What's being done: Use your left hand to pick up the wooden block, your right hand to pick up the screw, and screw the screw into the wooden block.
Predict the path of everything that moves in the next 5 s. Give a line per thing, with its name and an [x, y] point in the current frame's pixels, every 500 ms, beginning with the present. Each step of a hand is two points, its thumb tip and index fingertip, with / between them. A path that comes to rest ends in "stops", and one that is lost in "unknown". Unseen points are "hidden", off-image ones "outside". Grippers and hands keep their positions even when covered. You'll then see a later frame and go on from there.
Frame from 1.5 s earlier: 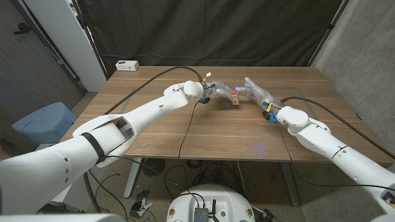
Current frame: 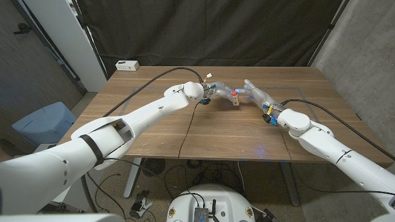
robot's right hand: [240, 85] [240, 86] [239, 87] [239, 88] [237, 89] [237, 89] [242, 87] [246, 85] [248, 82] [246, 82] [243, 82]

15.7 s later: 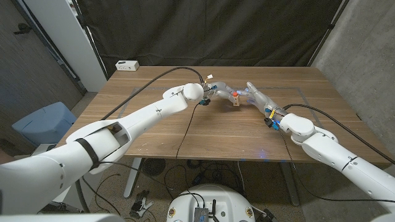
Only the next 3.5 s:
wooden block: [236, 101] [236, 101] [235, 101] [235, 101] [235, 100] [234, 100] [231, 100] [228, 99]
left robot hand: [235, 102]/[235, 96] [235, 102]/[235, 96] [233, 102]/[235, 97] [233, 102]/[234, 96] [233, 101]/[234, 96] [233, 102]/[233, 96] [230, 101]/[231, 96] [227, 101]/[228, 95]
right robot hand: [248, 101]/[236, 92] [248, 101]/[236, 93] [248, 101]/[235, 93] [248, 101]/[235, 93] [250, 100]/[237, 92] [252, 98]/[240, 91] [252, 96]/[240, 88] [250, 94]/[240, 84]

